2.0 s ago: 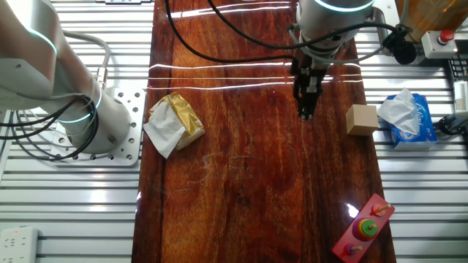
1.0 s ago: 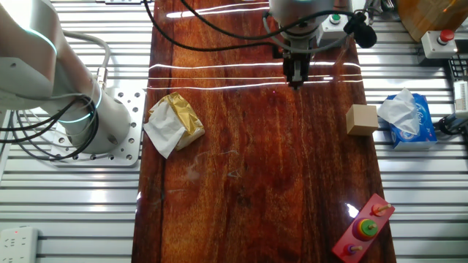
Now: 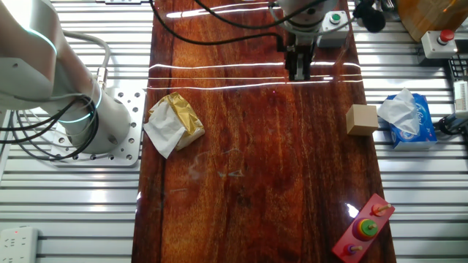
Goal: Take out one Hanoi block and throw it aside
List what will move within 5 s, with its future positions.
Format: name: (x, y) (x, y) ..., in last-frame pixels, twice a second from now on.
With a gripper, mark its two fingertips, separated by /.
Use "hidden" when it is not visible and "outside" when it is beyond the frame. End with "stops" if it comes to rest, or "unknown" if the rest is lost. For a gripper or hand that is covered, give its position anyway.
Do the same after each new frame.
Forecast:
gripper: (294, 77)/(294, 77) (297, 85)/(297, 85) (311, 124)/(311, 124) (317, 165)/(317, 165) (336, 204)/(336, 204) (338, 207)/(338, 207) (348, 205)/(348, 205) (350, 205)/(350, 205) stops

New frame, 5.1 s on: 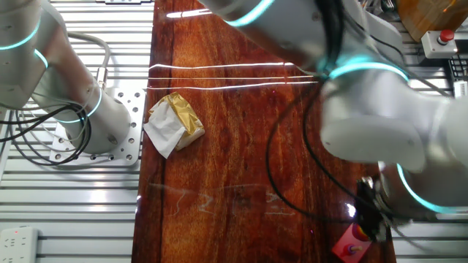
gripper: (356, 213)/(356, 213) (363, 224)/(363, 224) (365, 227)/(365, 227) (364, 224)/(367, 233) (364, 217)/(372, 244) (363, 218)/(371, 245) (361, 215)/(368, 241) (359, 216)/(365, 235) (359, 217)/(364, 234) (361, 220)/(367, 237) (361, 220)/(366, 237)

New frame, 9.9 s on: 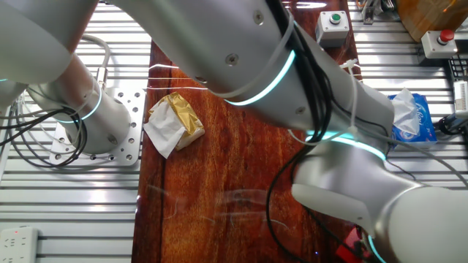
gripper: (362, 222)/(369, 239) (362, 222)/(369, 238) (362, 222)/(369, 238) (362, 222)/(370, 238) (363, 223)/(369, 237) (364, 226)/(368, 234) (364, 224)/(369, 236) (361, 217)/(371, 242) (361, 213)/(374, 247) (360, 212)/(373, 247) (361, 217)/(371, 243)

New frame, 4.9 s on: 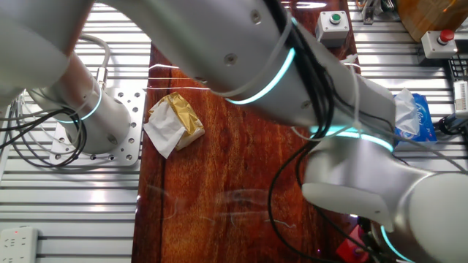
gripper: (362, 217)/(372, 244) (361, 217)/(371, 243) (362, 217)/(372, 243) (361, 217)/(371, 243) (369, 215)/(380, 241) (370, 218)/(378, 236) stops

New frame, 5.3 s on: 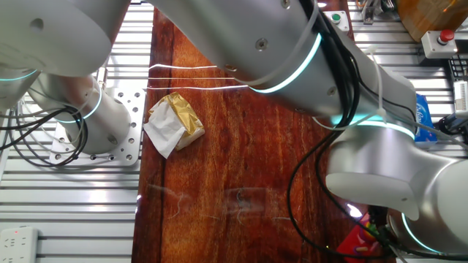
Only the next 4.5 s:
green Hanoi ring: (373, 229) (373, 229) (373, 228) (371, 226) (370, 223) (363, 217) (357, 211) (356, 206) (357, 202) (358, 196)
gripper: (374, 220)/(379, 233) (375, 219)/(380, 232) (375, 218)/(380, 232) (370, 217)/(375, 231) (368, 216)/(374, 230) (359, 208)/(364, 222) (356, 200)/(358, 214) (355, 197)/(356, 211) (357, 195)/(356, 208) (358, 190)/(357, 204)

